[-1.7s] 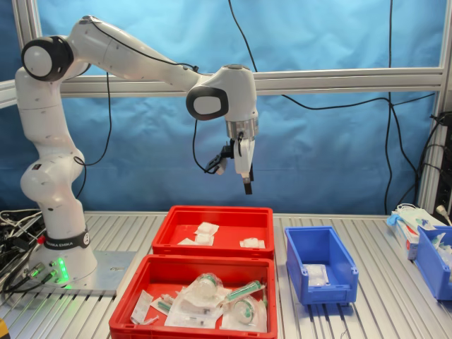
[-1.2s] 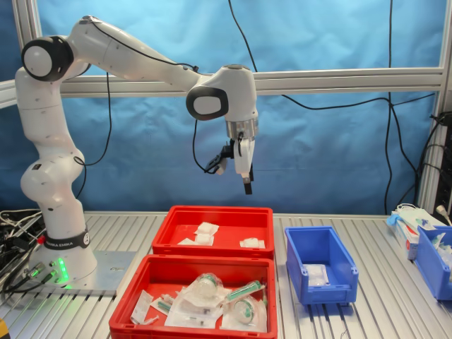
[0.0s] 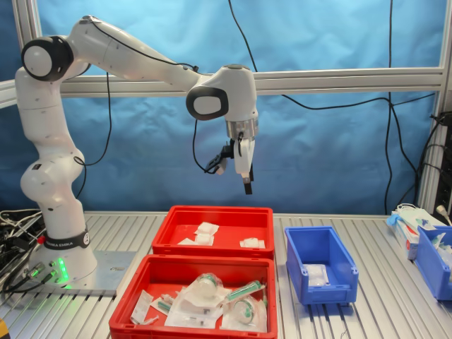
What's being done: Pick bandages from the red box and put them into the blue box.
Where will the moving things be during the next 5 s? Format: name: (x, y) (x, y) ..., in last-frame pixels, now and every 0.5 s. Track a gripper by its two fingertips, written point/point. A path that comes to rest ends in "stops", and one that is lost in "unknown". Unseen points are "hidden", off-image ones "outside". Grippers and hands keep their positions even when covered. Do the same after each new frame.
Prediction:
gripper: (250, 177)/(248, 189) (250, 177)/(248, 189) (250, 177)/(248, 189) (250, 177)/(248, 189) (250, 177)/(248, 189) (250, 177)/(247, 189) (252, 177)/(245, 189) (254, 177)/(243, 189) (257, 178)/(240, 188) (260, 177)/(239, 186) (265, 174)/(240, 182)

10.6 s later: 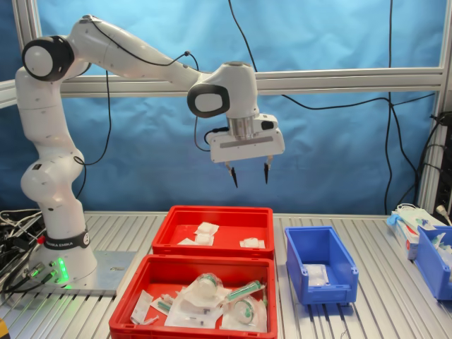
gripper: (264, 178)/(237, 182) (259, 187)/(232, 191) (248, 197)/(223, 199) (241, 202)/(216, 203) (230, 210)/(206, 210) (224, 212)/(200, 212) (222, 212)/(199, 212) (222, 214)/(199, 214) (222, 218)/(200, 219) (223, 218)/(200, 219) (219, 221)/(197, 222)

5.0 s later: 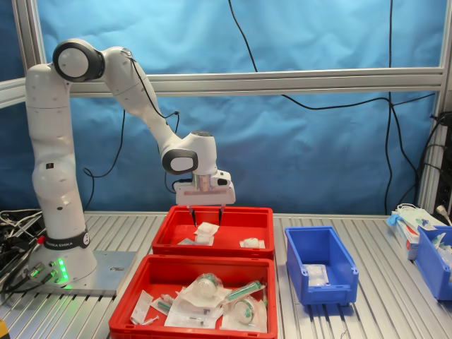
gripper: (219, 221)/(197, 222) (219, 221)/(197, 222) (219, 221)/(196, 222) (215, 226)/(193, 226) (219, 227)/(196, 228) (219, 230)/(197, 232) (220, 231)/(198, 233) (227, 233)/(205, 235) (230, 233)/(208, 236) stops

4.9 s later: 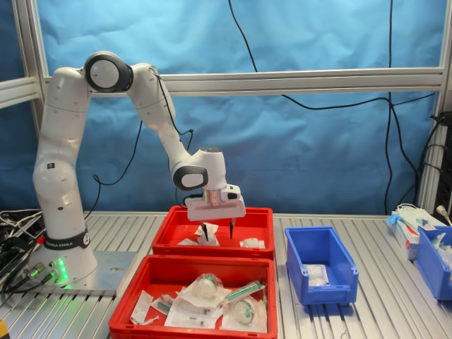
gripper: (231, 234)/(209, 236) (231, 234)/(209, 236) (231, 234)/(209, 236) (231, 234)/(209, 236) (231, 235)/(209, 237) (233, 237)/(210, 239) (231, 242)/(208, 243) stops

